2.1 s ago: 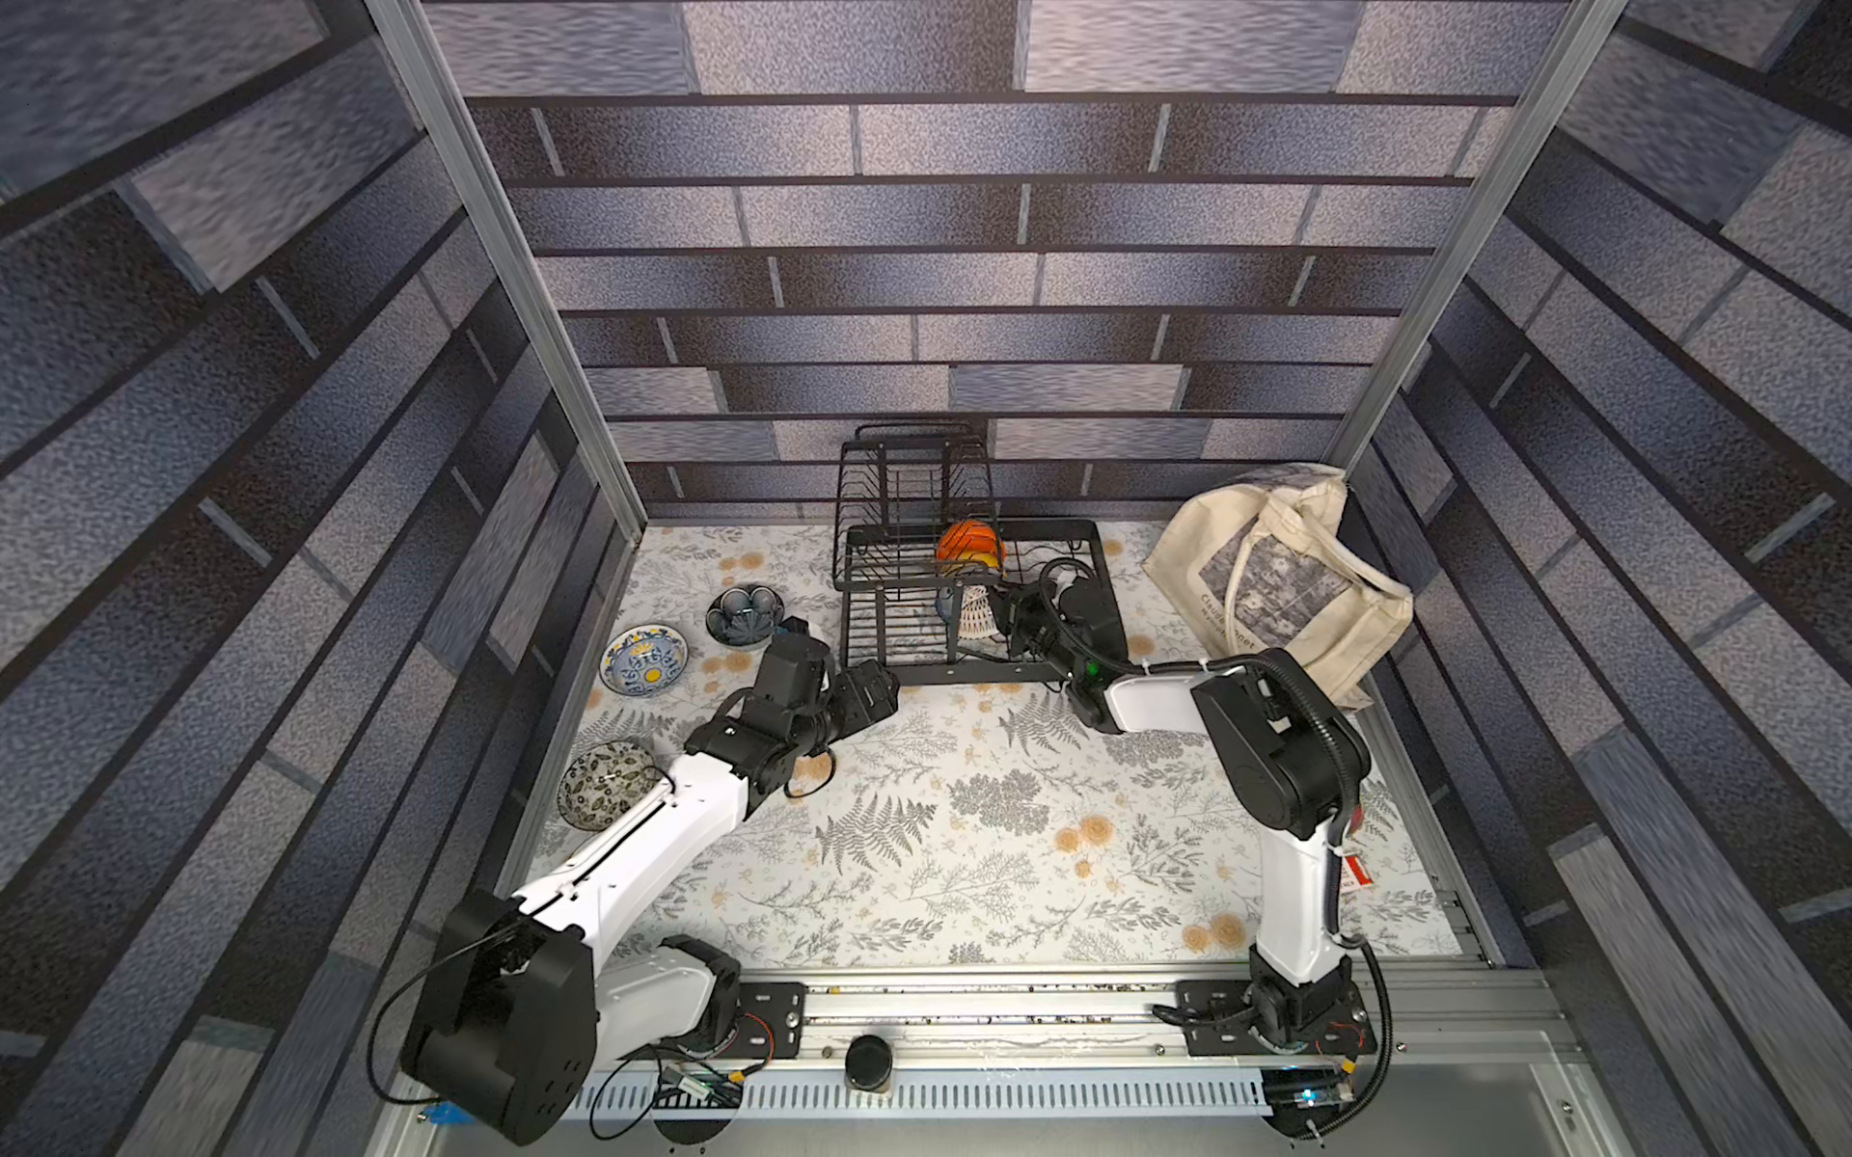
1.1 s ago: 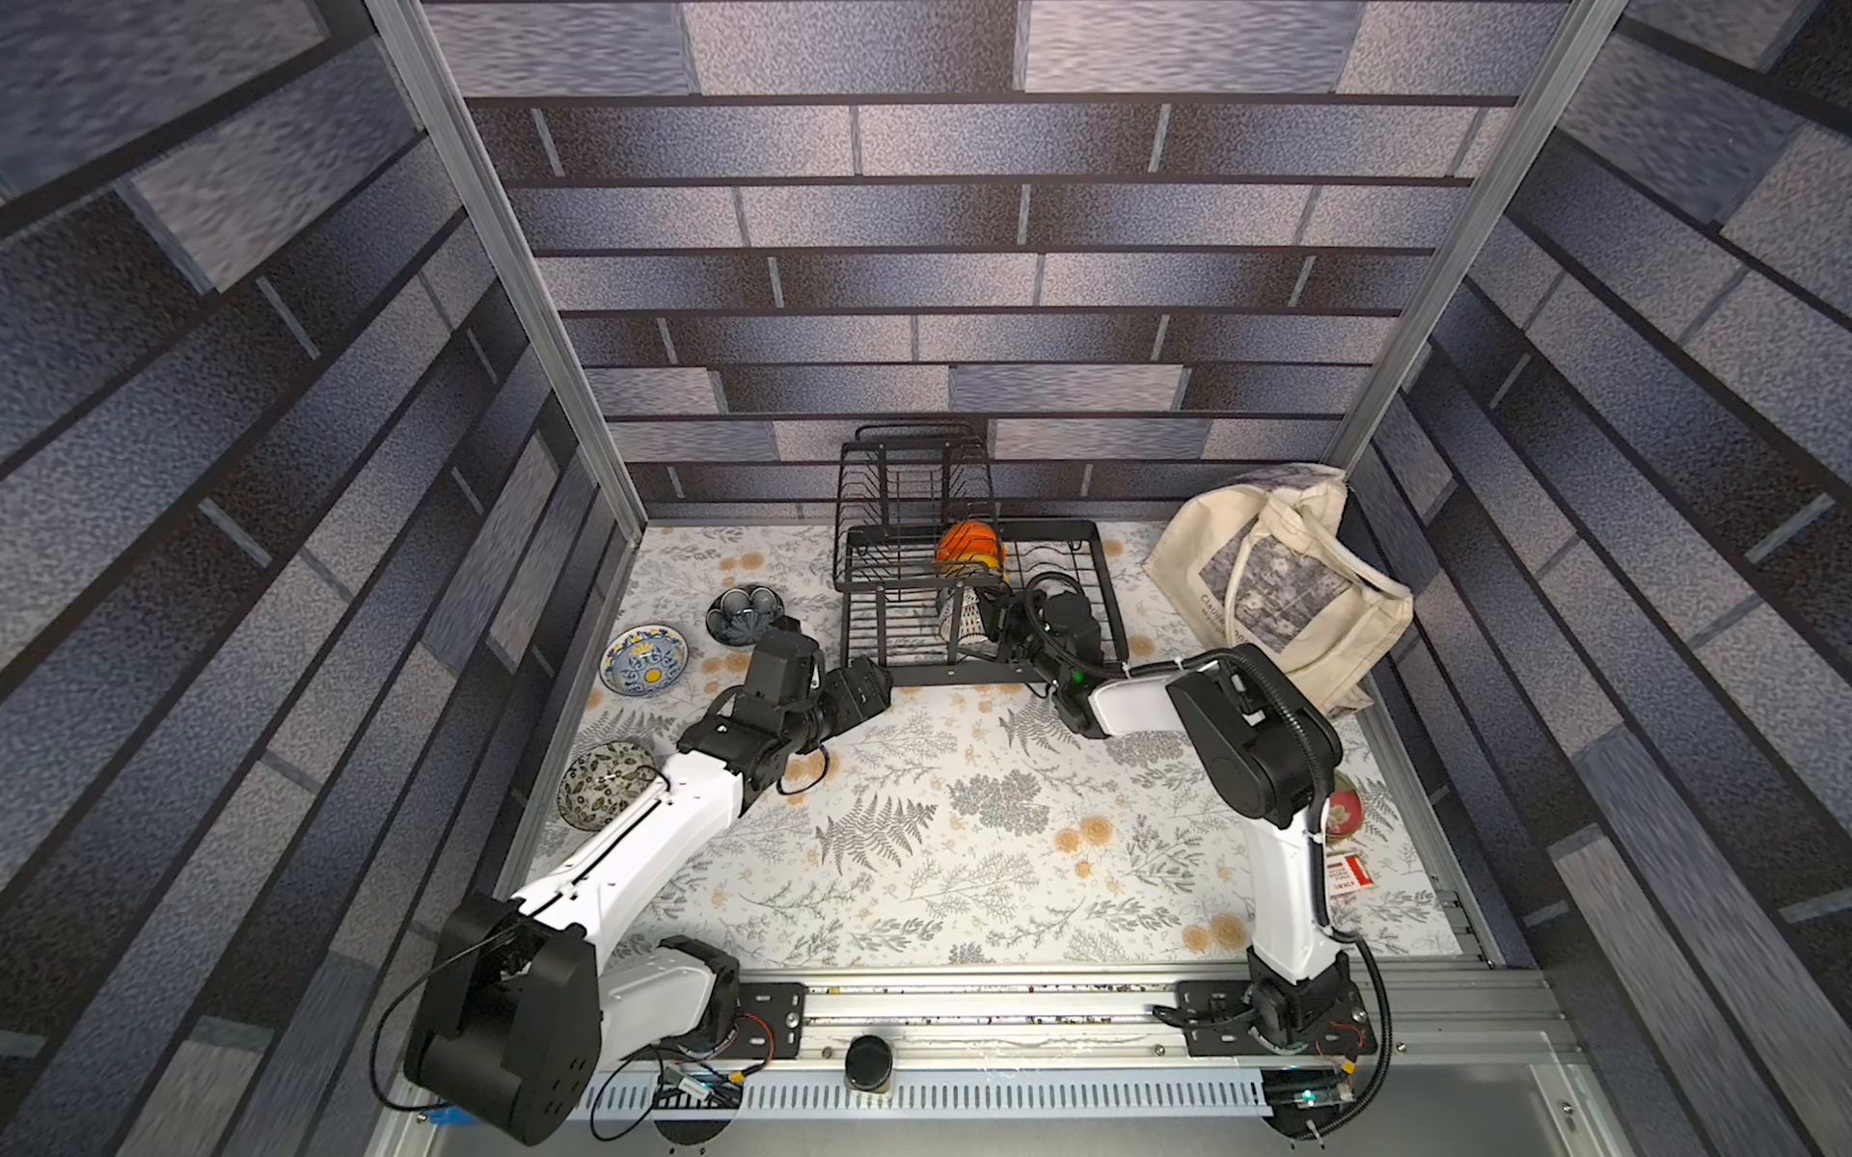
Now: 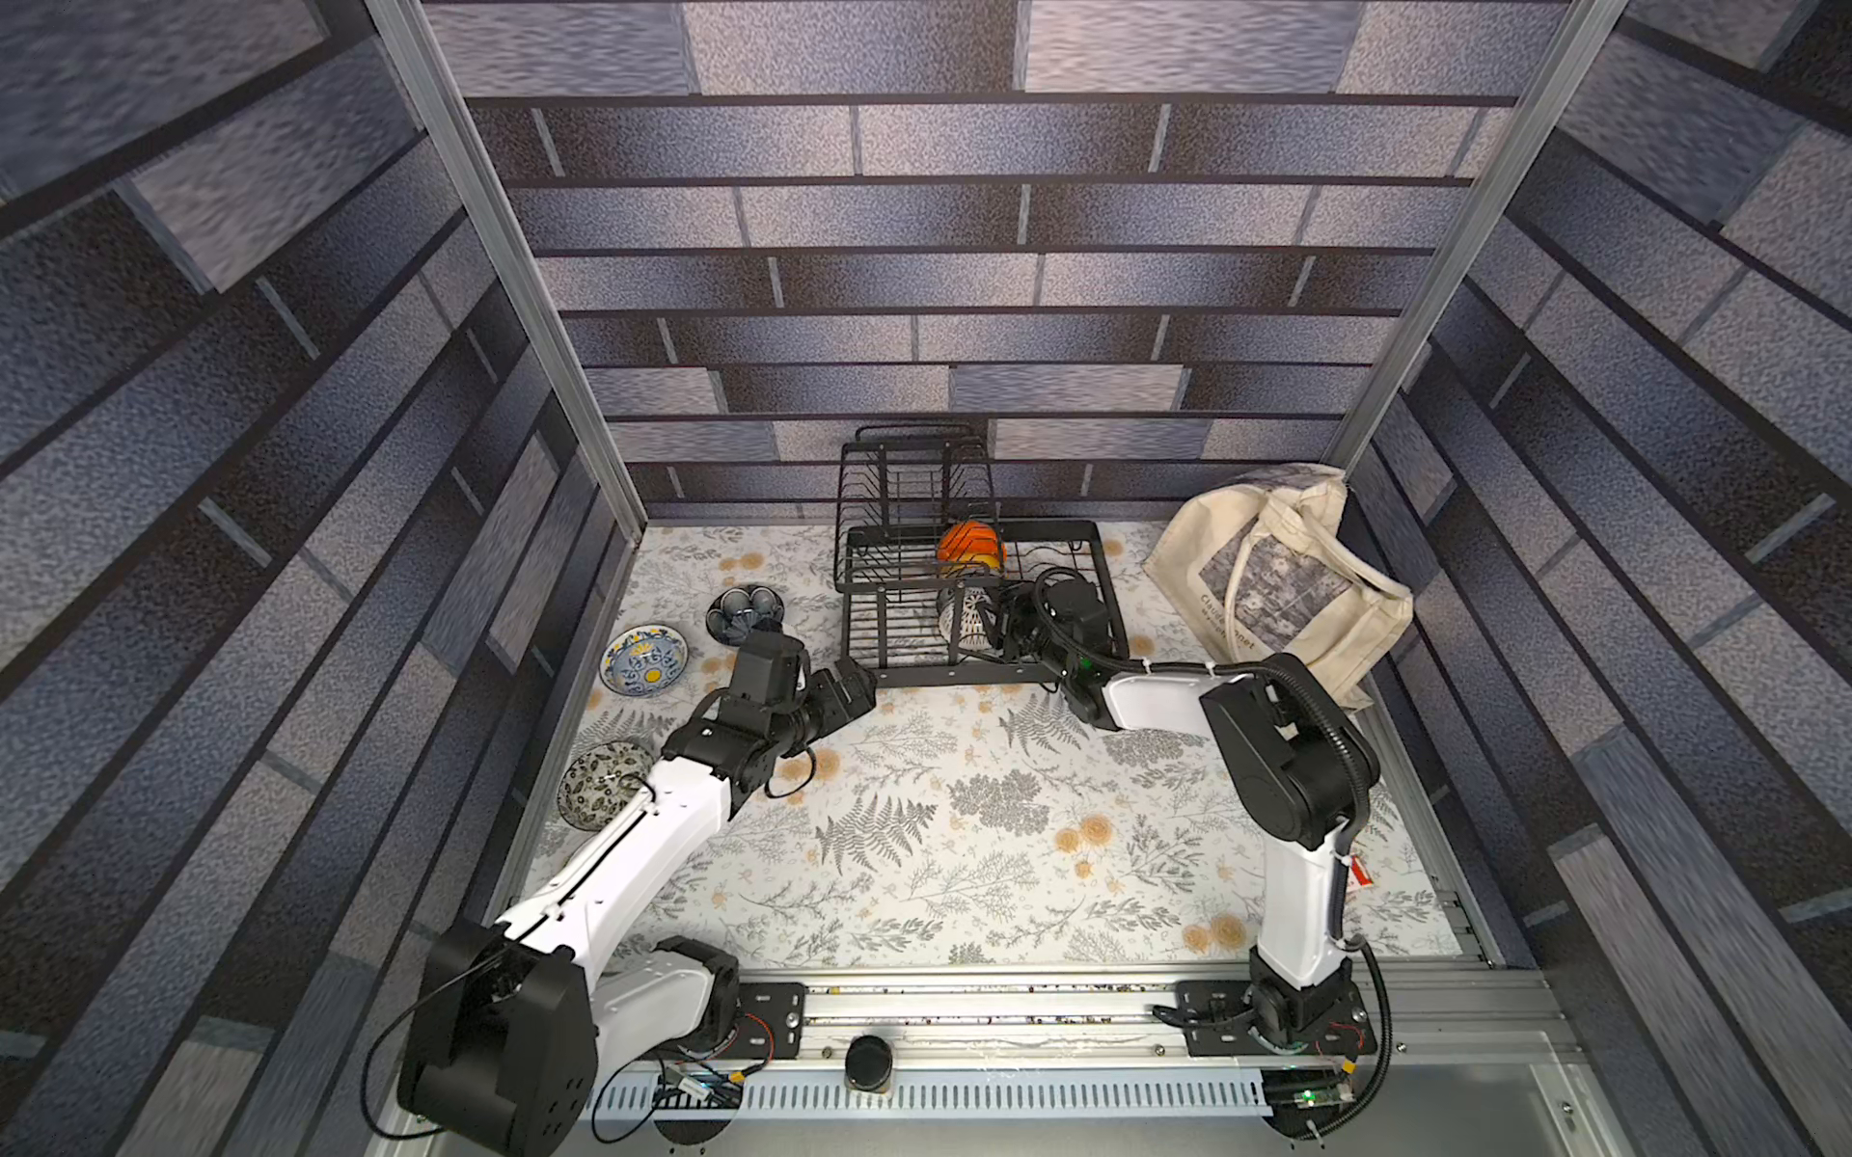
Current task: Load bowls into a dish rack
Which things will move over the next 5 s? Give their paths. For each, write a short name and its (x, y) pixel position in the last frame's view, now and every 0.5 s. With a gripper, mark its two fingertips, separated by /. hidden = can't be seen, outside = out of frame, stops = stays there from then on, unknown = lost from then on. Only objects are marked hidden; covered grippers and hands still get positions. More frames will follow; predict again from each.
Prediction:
pale green bowl: hidden hidden hidden (613, 876) (613, 876) hidden (632, 878) (653, 877) (794, 804) (916, 751) (936, 756)
robot's left gripper: (817, 713)/(874, 680) (795, 728)/(853, 690) (759, 726)/(821, 683) (691, 767)/(760, 718) (637, 855)/(694, 786) (650, 878)/(683, 815) (666, 856)/(676, 838) (677, 846)/(681, 841) (834, 743)/(839, 741) (964, 748)/(969, 748) (973, 762)/(978, 763)
robot's right gripper: (980, 579)/(977, 602) (991, 575)/(986, 621) (1029, 581)/(1027, 641) (1012, 537)/(1049, 575) (949, 595)/(1004, 609) (953, 599)/(1012, 610) (968, 590)/(1029, 601) (975, 590)/(1038, 601) (1019, 586)/(1083, 603) (1117, 594)/(1183, 622) (1138, 611)/(1199, 648)

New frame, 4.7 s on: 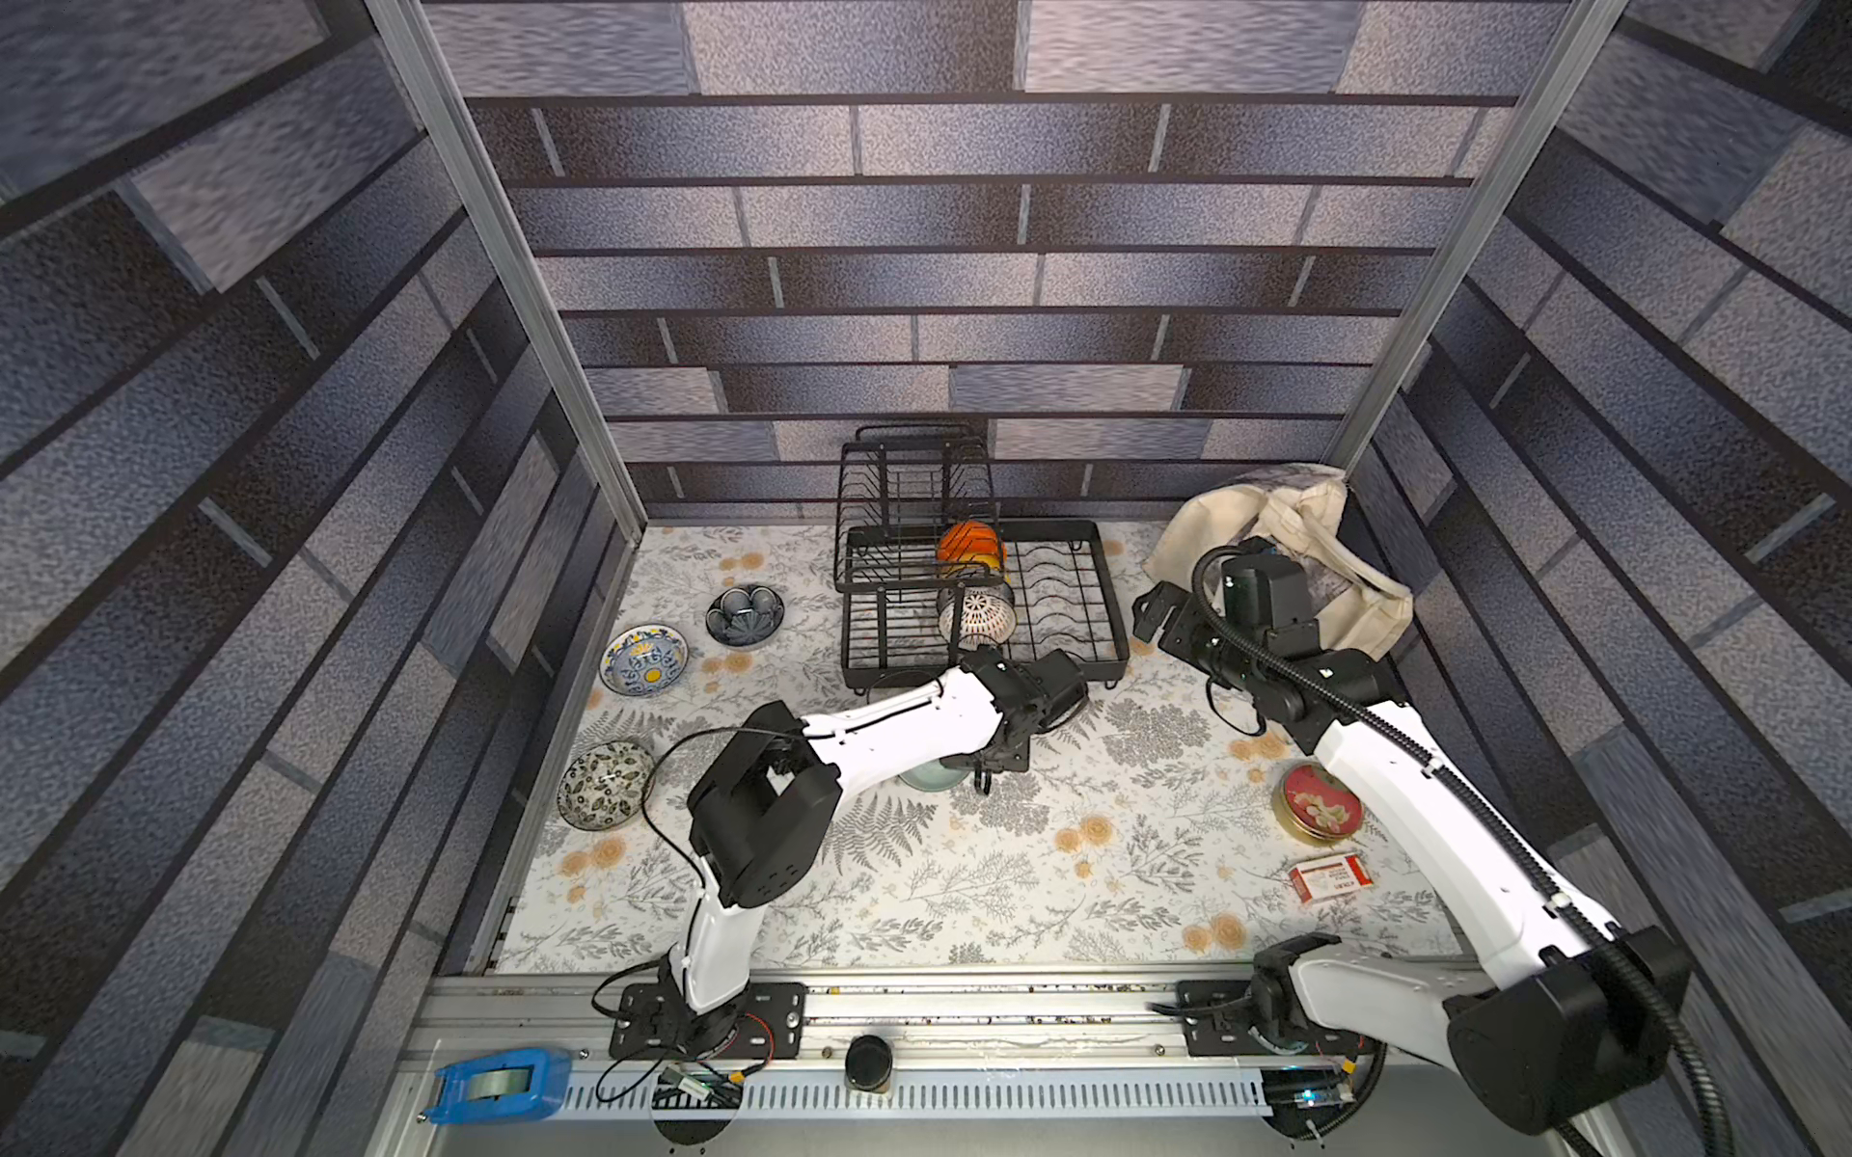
pale green bowl: (935, 752) (937, 758) (943, 755) (943, 755) (943, 755) (943, 755) (943, 755) (946, 752) (966, 732) (985, 728) (1003, 727)
robot's left gripper: (971, 752)/(976, 753) (975, 764)/(980, 765) (967, 756)/(995, 764) (931, 718)/(1003, 735) (835, 676)/(914, 683) (742, 793)/(803, 744) (789, 793)/(836, 741) (818, 791)/(869, 747) (859, 783)/(923, 757) (933, 744)/(972, 739) (963, 733)/(972, 732)
robot's right gripper: (1137, 602)/(1202, 635) (1135, 619)/(1194, 657) (1141, 621)/(1200, 660) (1149, 618)/(1208, 657) (1122, 627)/(1181, 661) (1013, 717)/(1073, 725) (964, 740)/(1003, 740) (974, 754)/(988, 754) (1002, 736)/(1007, 735) (1025, 711)/(1030, 711) (1042, 721)/(1047, 721)

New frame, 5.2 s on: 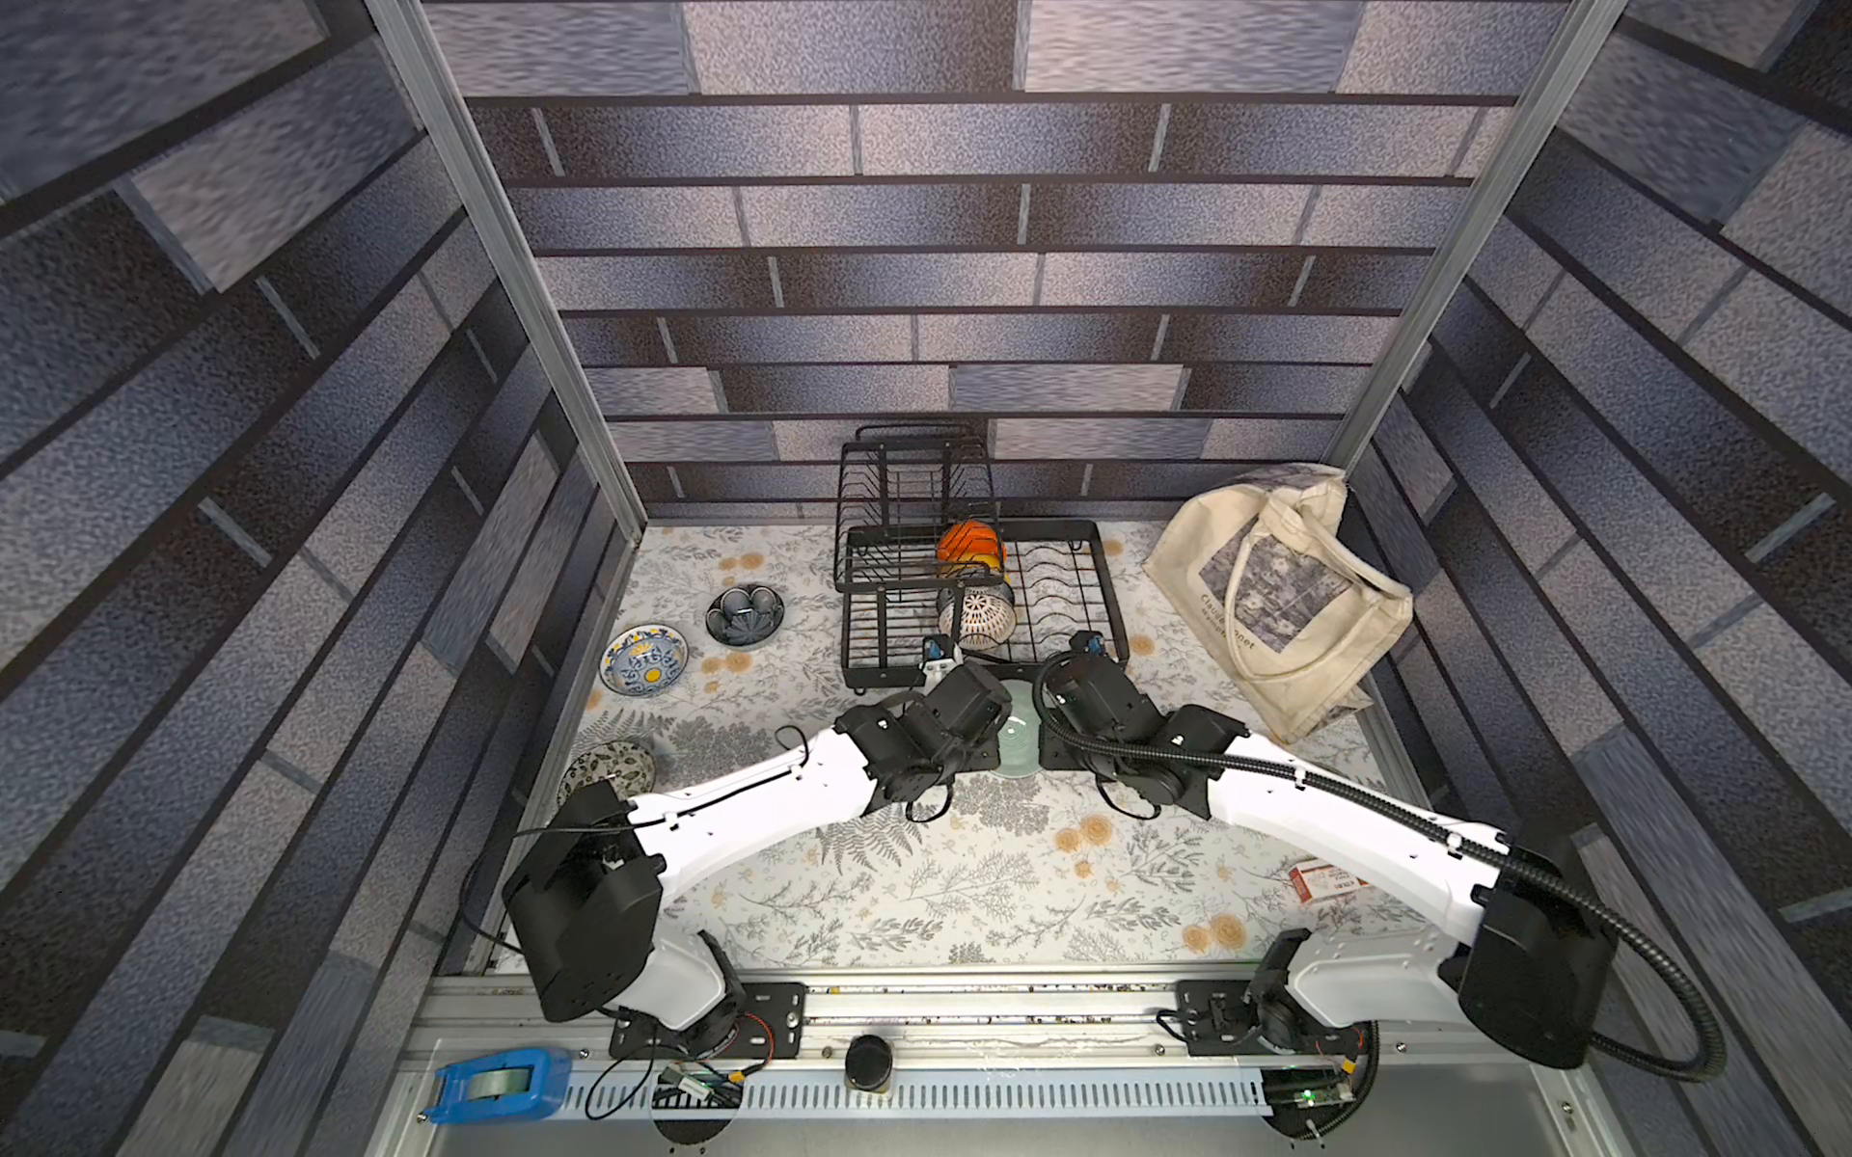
pale green bowl: (1010, 726) (999, 722) (994, 709) (1018, 704) (1038, 701) (1040, 699) (1035, 693) (1039, 683) (1068, 650) (1090, 594) (1072, 559)
robot's left gripper: (971, 733)/(977, 733) (950, 729)/(956, 728) (935, 717)/(940, 716) (969, 707)/(974, 708) (991, 700)/(997, 701) (1001, 706)/(1007, 707) (996, 702)/(1001, 703) (964, 682)/(1003, 683) (915, 675)/(991, 681) (925, 613)/(1000, 640) (907, 595)/(975, 626)
robot's right gripper: (1046, 728)/(1051, 728) (1036, 715)/(1065, 720) (1043, 682)/(1107, 717) (1053, 659)/(1088, 723) (1041, 647)/(1052, 714) (1047, 655)/(1047, 690) (1038, 657)/(1037, 666) (1041, 646)/(1041, 652) (1069, 617)/(1070, 622) (1101, 560)/(1102, 564) (1070, 523)/(1072, 526)

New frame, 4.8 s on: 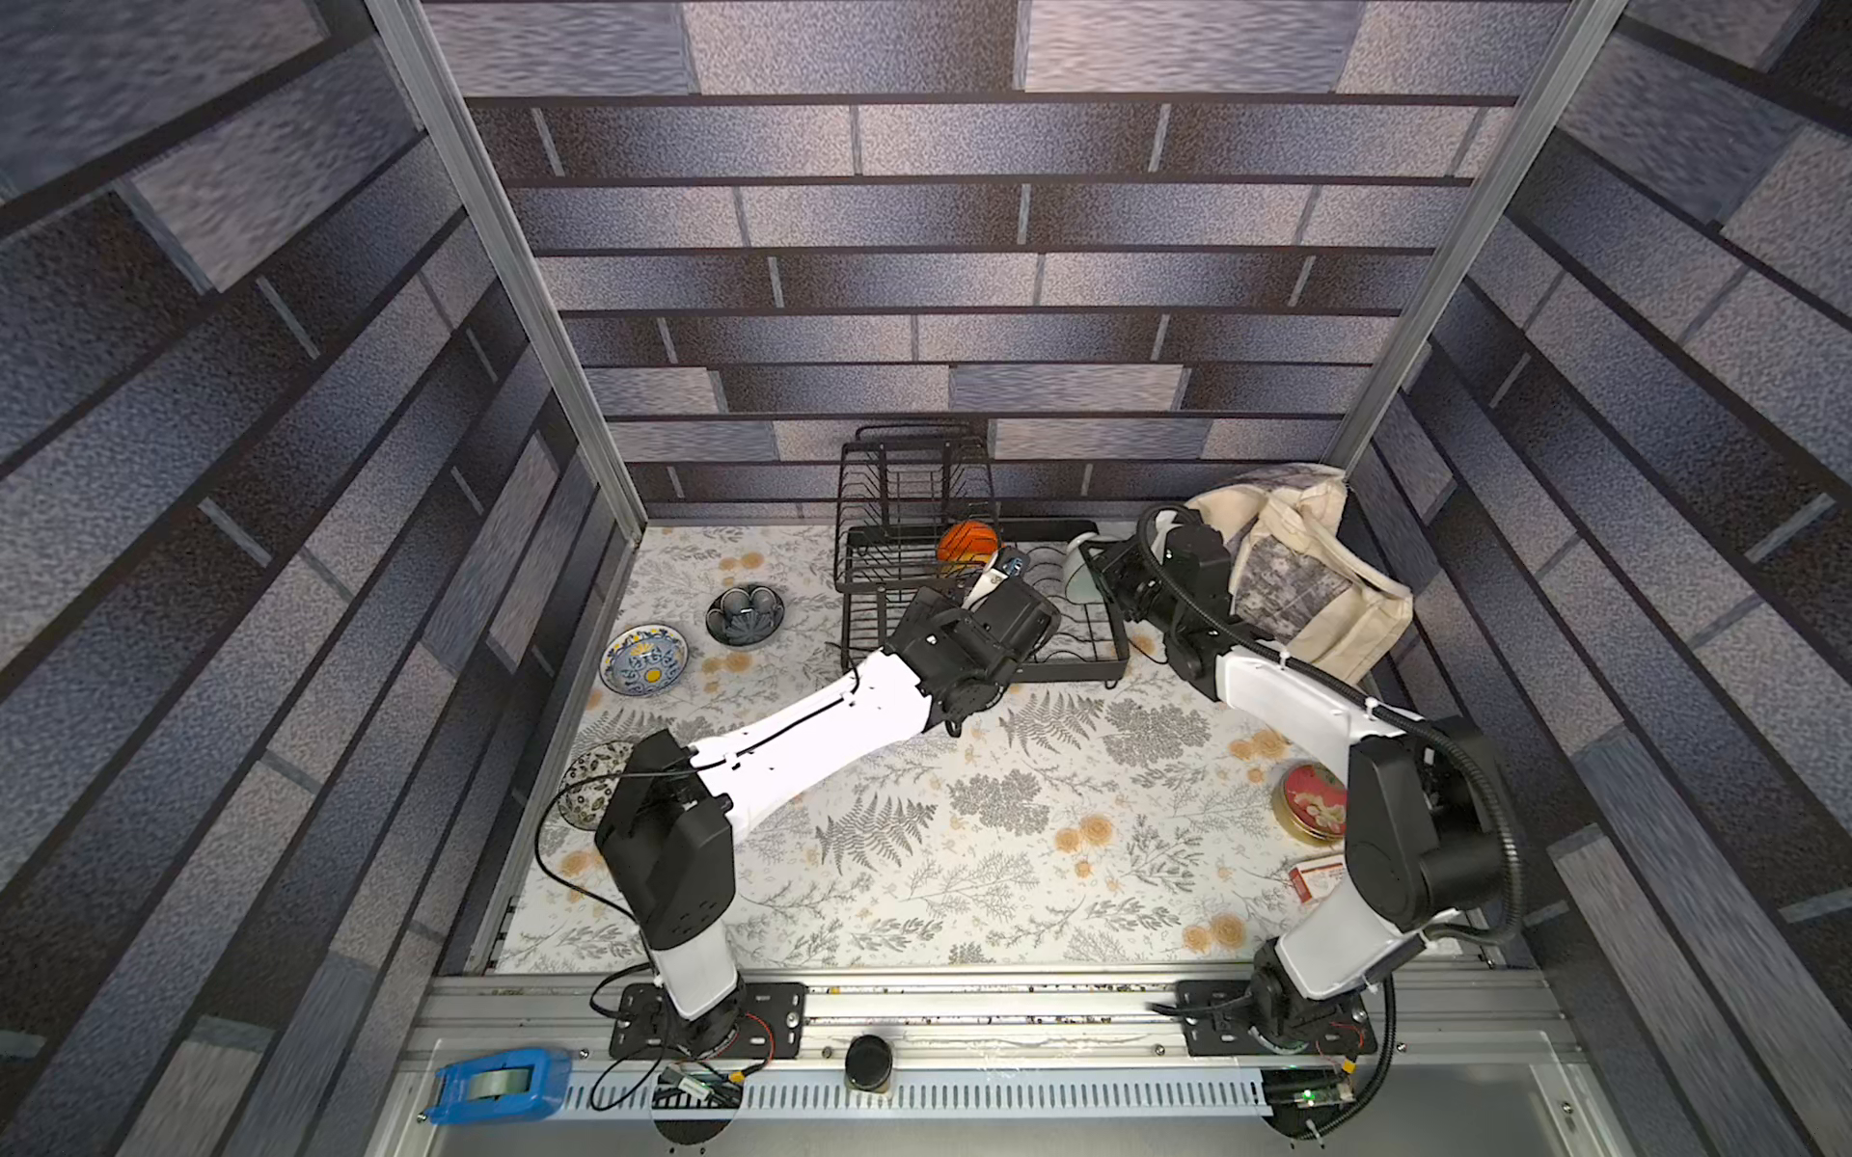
pale green bowl: (1085, 570) (1053, 544) stops
robot's right gripper: (1085, 543)/(1087, 546) (1049, 519)/(1051, 522) (1043, 521)/(1044, 524) (1043, 516)/(1044, 519) (1046, 522)/(1047, 525) (1049, 525)/(1049, 528) (1048, 523)/(1049, 538) (1046, 522)/(1049, 547) (1047, 508)/(1051, 540) (1062, 494)/(1073, 539) (1093, 506)/(1134, 544)

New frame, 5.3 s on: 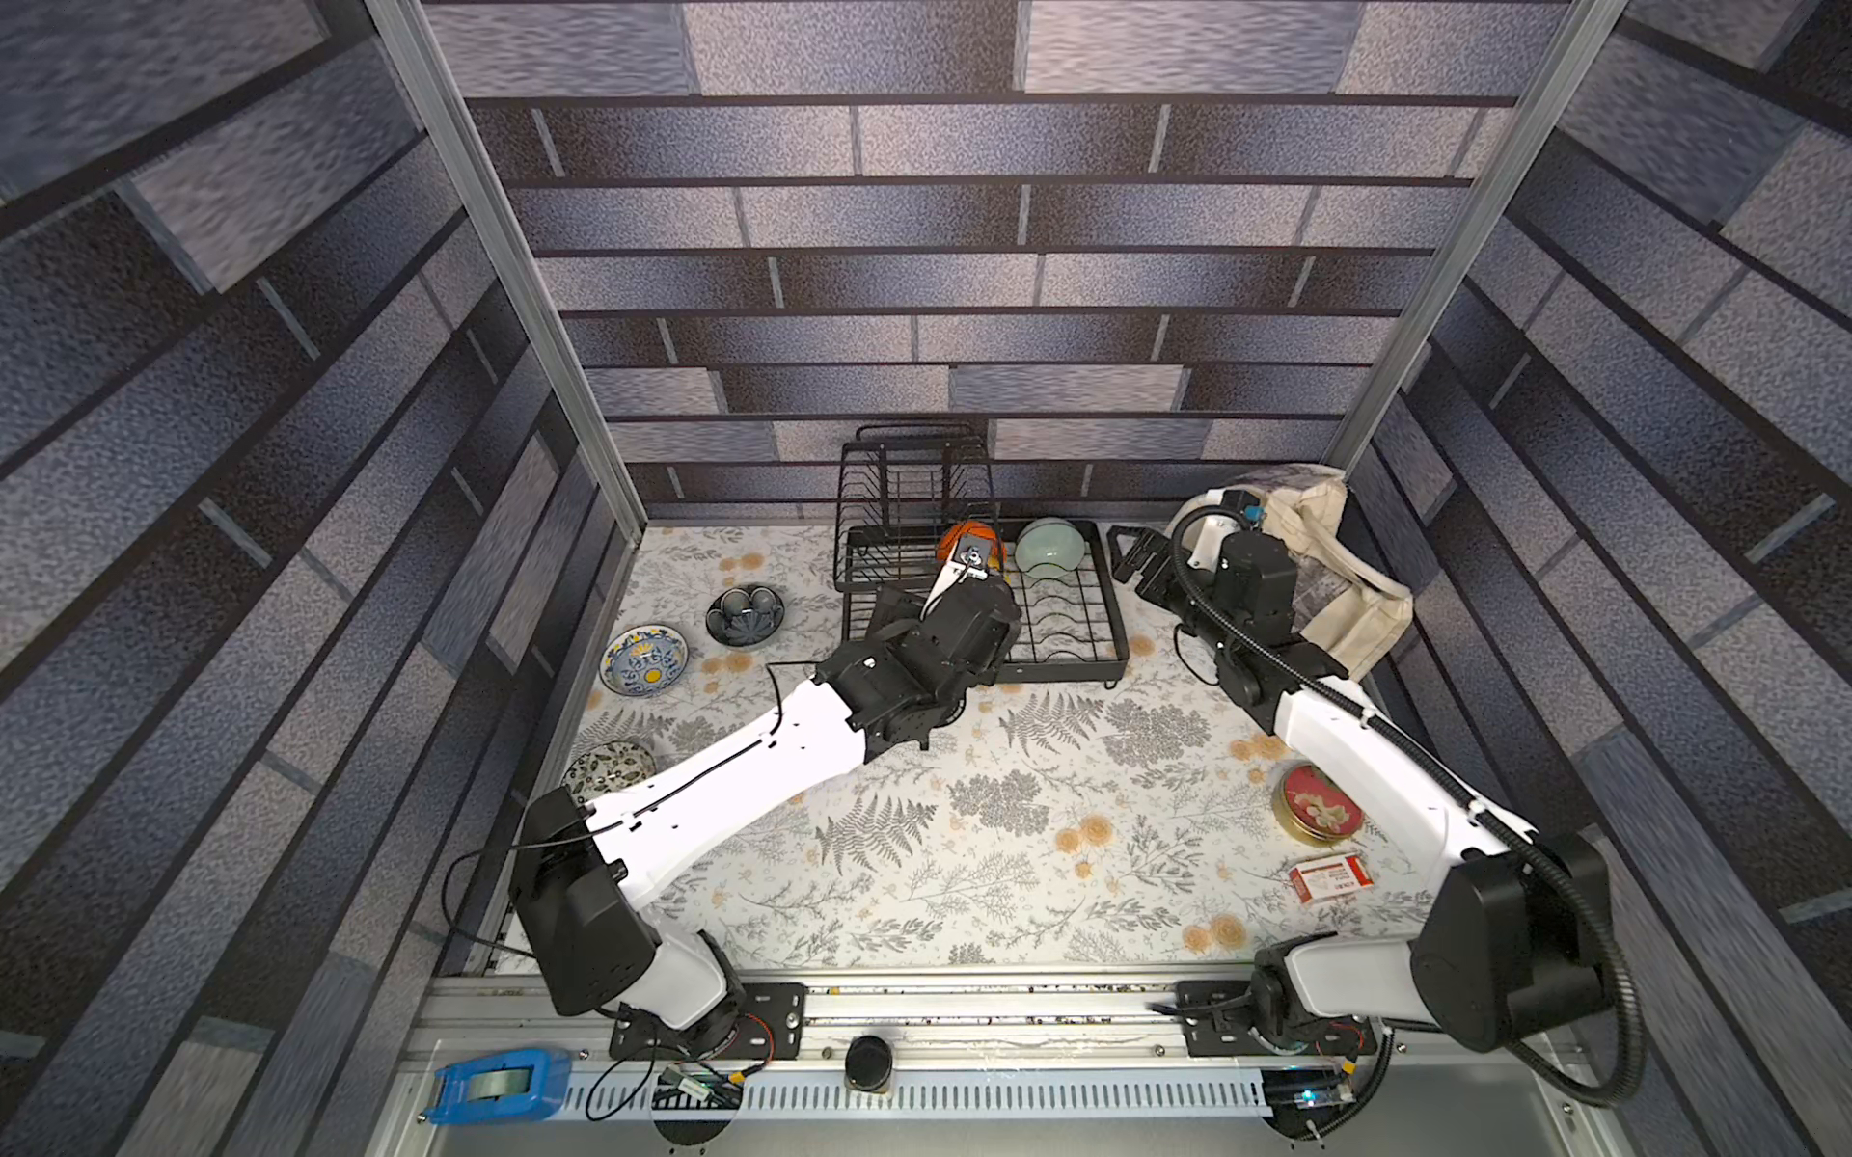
black and white floral bowl: (608, 784) hidden (608, 784) (611, 784) (627, 787) (724, 768) (868, 732) (946, 729) (979, 738) stops
robot's left gripper: (901, 596)/(980, 621) (661, 712)/(742, 677) (623, 802)/(675, 750) (649, 794)/(682, 767) (658, 782)/(660, 781) (769, 714)/(773, 713) (902, 725)/(906, 725) (968, 729)/(972, 730) (999, 741)/(1002, 743) (1011, 757)/(1023, 764) (997, 747)/(1030, 766)
robot's right gripper: (1113, 530)/(1165, 556) (1006, 626)/(1064, 607) (931, 719)/(980, 672) (917, 738)/(965, 687) (920, 730)/(971, 682) (964, 708)/(1028, 670) (1059, 685)/(1137, 667) (1138, 688)/(1216, 695) stops

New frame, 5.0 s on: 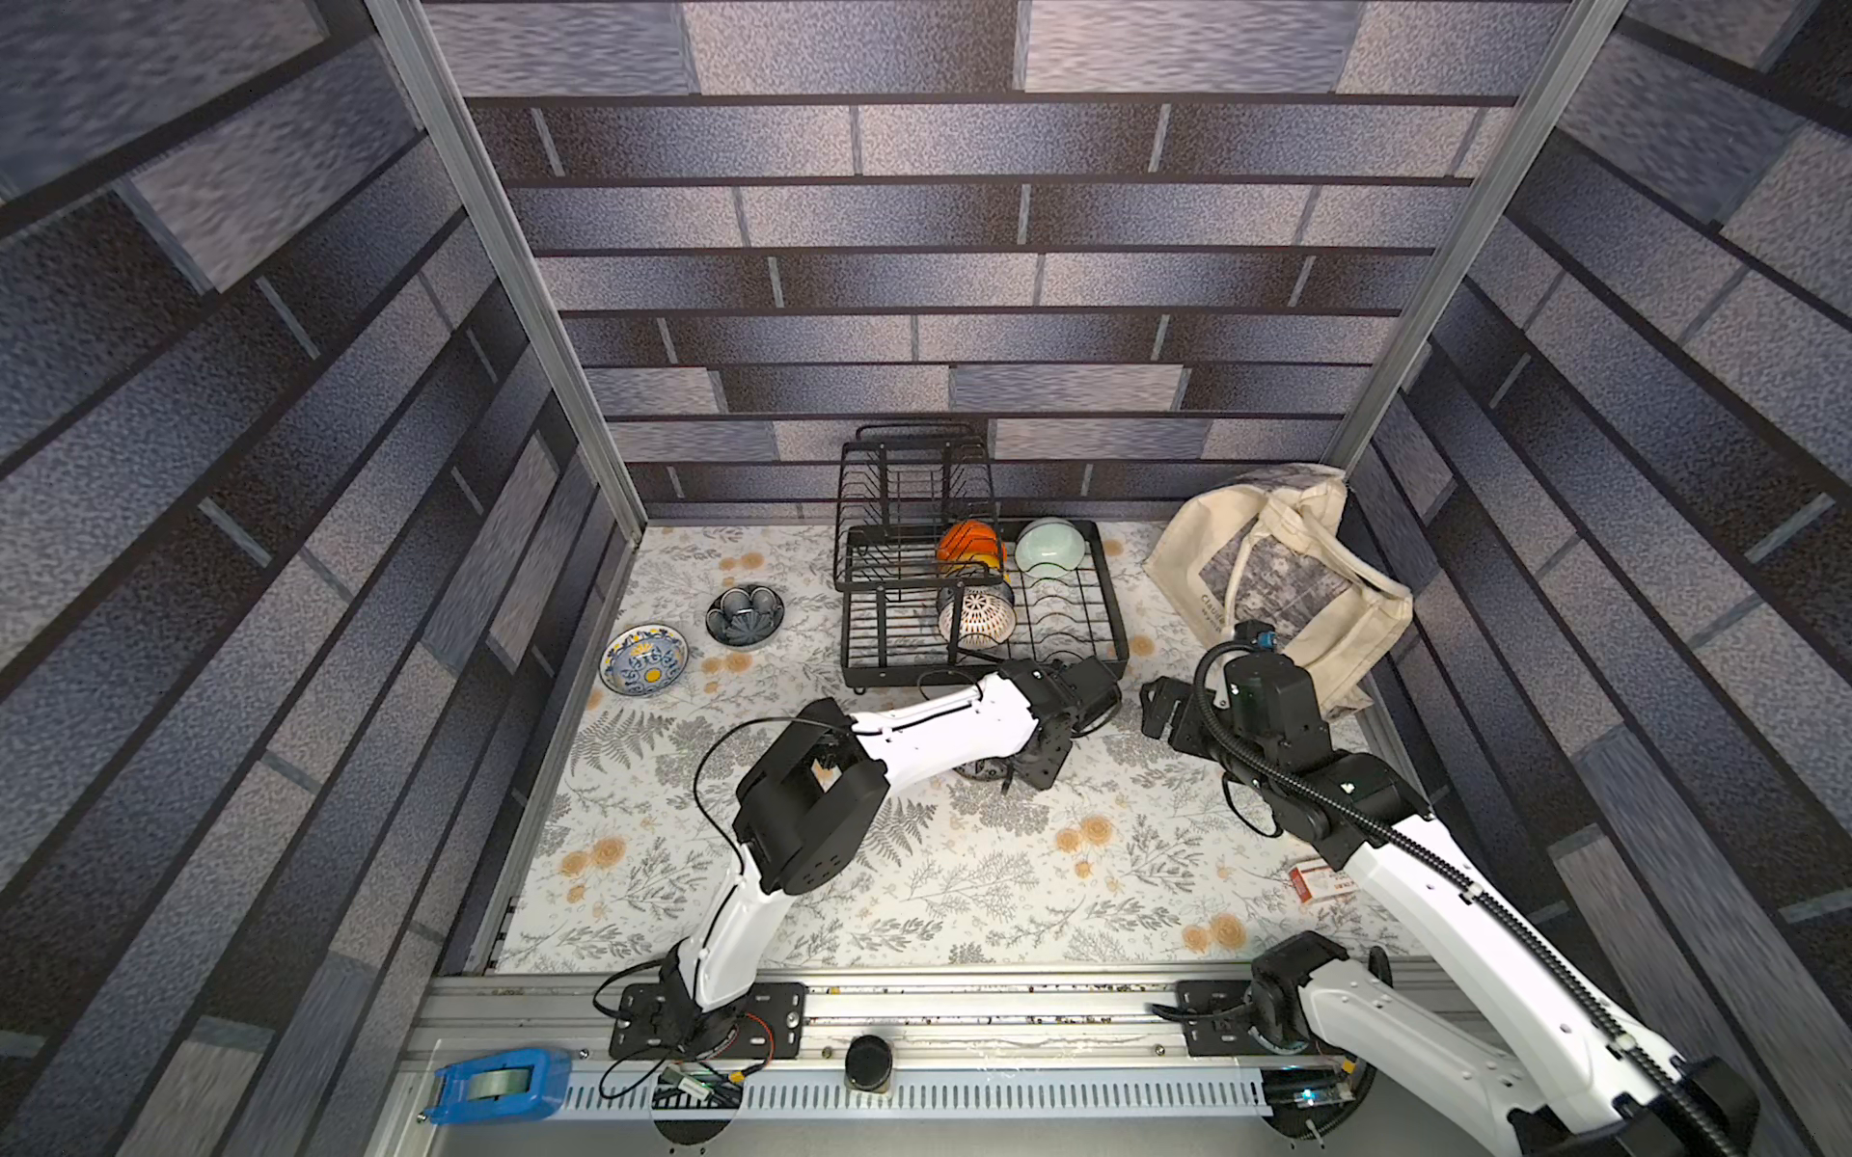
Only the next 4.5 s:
black and white floral bowl: (984, 740) (984, 740) (984, 740) (984, 740) (996, 730) (1012, 716) (1027, 703) (1030, 712) (1043, 692) (1078, 683)
robot's left gripper: (997, 747)/(1030, 766) (964, 699)/(1036, 717) (897, 729)/(962, 716) (888, 747)/(943, 721) (907, 763)/(964, 740) (954, 736)/(1006, 724) (993, 716)/(1008, 714) (990, 713)/(996, 712) (992, 694)/(998, 694) (1036, 673)/(1042, 673)
robot's right gripper: (1145, 689)/(1217, 709) (1128, 707)/(1198, 725) (1063, 748)/(1122, 759) (1014, 749)/(1044, 752) (1024, 743)/(1029, 743) (1056, 696)/(1060, 696) (1063, 703)/(1067, 703) (1052, 691)/(1083, 699) (1075, 629)/(1133, 670) (1090, 617)/(1112, 686)

